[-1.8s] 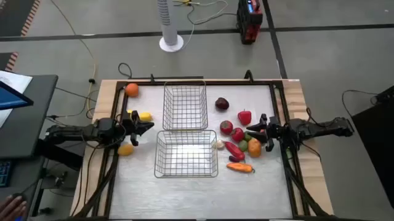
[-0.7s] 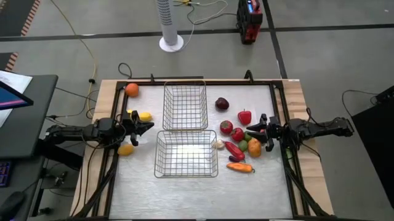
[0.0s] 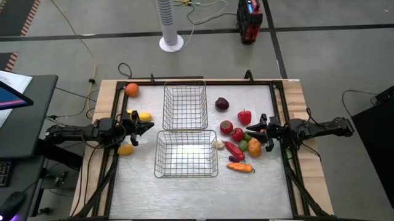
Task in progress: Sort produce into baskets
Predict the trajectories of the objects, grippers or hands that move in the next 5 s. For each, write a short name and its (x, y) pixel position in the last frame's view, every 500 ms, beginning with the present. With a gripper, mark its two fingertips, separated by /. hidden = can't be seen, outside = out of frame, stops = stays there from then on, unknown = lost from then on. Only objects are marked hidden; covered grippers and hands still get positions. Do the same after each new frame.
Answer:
robot's left gripper: (154, 125)/(154, 125) (152, 118)/(152, 118) (149, 111)/(149, 111) (148, 109)/(148, 109) (142, 102)/(142, 102) (150, 103)/(150, 103) (156, 99)/(156, 99) (157, 96)/(157, 96) (157, 97)/(158, 97) (158, 100)/(160, 101) (158, 100)/(160, 102)
robot's right gripper: (247, 133)/(247, 128) (247, 133)/(247, 128) (247, 133)/(247, 128) (252, 127)/(250, 122) (260, 113)/(258, 111) (261, 109)/(259, 107) (263, 104)/(261, 102) (260, 105)/(258, 103) (256, 105)/(254, 104) (252, 106)/(251, 105) (252, 106)/(251, 104)

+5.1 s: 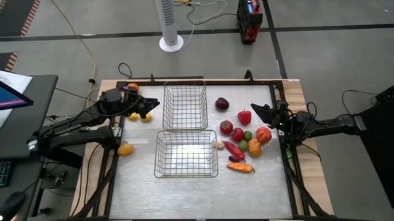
robot's left gripper: (158, 100)/(160, 102) (156, 99)/(159, 102) (157, 105)/(161, 108) (156, 105)/(160, 108) (155, 105)/(158, 109) (149, 112)/(152, 117) (142, 113)/(144, 118) (140, 109)/(143, 116) (144, 109)/(147, 117) (143, 114)/(145, 121) (143, 113)/(145, 121)

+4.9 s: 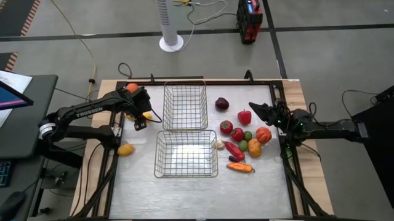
yellow lemon: (145, 117) (145, 117) (145, 117) (145, 117) (144, 118) (144, 118) (143, 118) (147, 120) (153, 123) (158, 126) (158, 126)
robot's left gripper: (143, 112)/(145, 120) (143, 115)/(144, 123) (143, 116)/(144, 124) (139, 114)/(140, 122) (139, 115)/(139, 123) (144, 112)/(143, 124) (140, 115)/(139, 126) (139, 119)/(139, 123) (138, 122)/(138, 122) (144, 118)/(145, 123) (146, 114)/(149, 120)

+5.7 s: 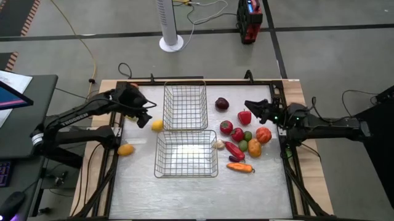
yellow lemon: (158, 125) (158, 125) (158, 125) (158, 125) (158, 125) (159, 126) (159, 127) (156, 124) (159, 116) (170, 112) (180, 114)
robot's left gripper: (148, 112)/(152, 117) (150, 112)/(154, 117) (152, 115)/(155, 119) (151, 114)/(156, 123) (156, 120)/(159, 128) (156, 124)/(159, 133) (154, 126)/(156, 131) (153, 124)/(155, 128) (155, 115)/(157, 119) (167, 113)/(169, 117) (177, 114)/(179, 118)
robot's right gripper: (244, 103)/(245, 101) (237, 106)/(238, 104) (239, 108)/(241, 105) (240, 109)/(242, 105) (239, 114)/(240, 110) (238, 114)/(239, 110) (238, 114)/(239, 110) (238, 114)/(239, 110) (238, 108)/(240, 105) (239, 106)/(240, 103) (237, 111)/(238, 108)

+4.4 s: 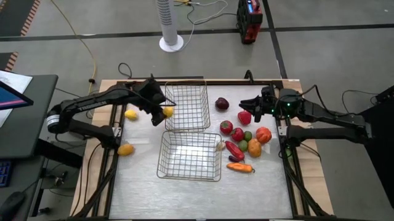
yellow lemon: (167, 112) (180, 115) (181, 110) (180, 110) (180, 119) stops
yellow lemon: (130, 115) (130, 115) (130, 115) (130, 115) (130, 115) (130, 115) (130, 115) (130, 115) (130, 115) (128, 117) (144, 108)
robot's left gripper: (164, 112)/(166, 117) (176, 115)/(178, 119) (177, 110)/(179, 115) (176, 109)/(178, 115) (176, 107)/(179, 114) (154, 94)/(159, 100) (136, 108)/(141, 114) (129, 112)/(132, 119) (128, 113)/(130, 122) (130, 114)/(130, 120) (136, 113)/(139, 118)
robot's right gripper: (239, 105)/(241, 102) (237, 110)/(238, 107) (234, 113)/(235, 110) (233, 112)/(235, 109) (234, 113)/(235, 110) (234, 114)/(235, 111) (230, 111)/(232, 108) (230, 103)/(232, 99) (230, 106)/(231, 102) stops

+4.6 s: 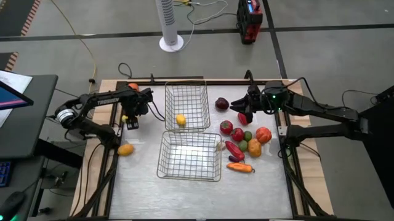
yellow lemon: (127, 117) (148, 106) (169, 95) (173, 97) (178, 99) stops
robot's left gripper: (130, 116)/(131, 121) (138, 110)/(141, 114) (168, 93)/(170, 97) (176, 102)/(178, 106) (175, 99)/(178, 105) (136, 127)/(140, 135) (126, 140)/(130, 149) (130, 147)/(132, 156) (129, 151)/(129, 160) (126, 147)/(127, 158) (121, 150)/(124, 164)

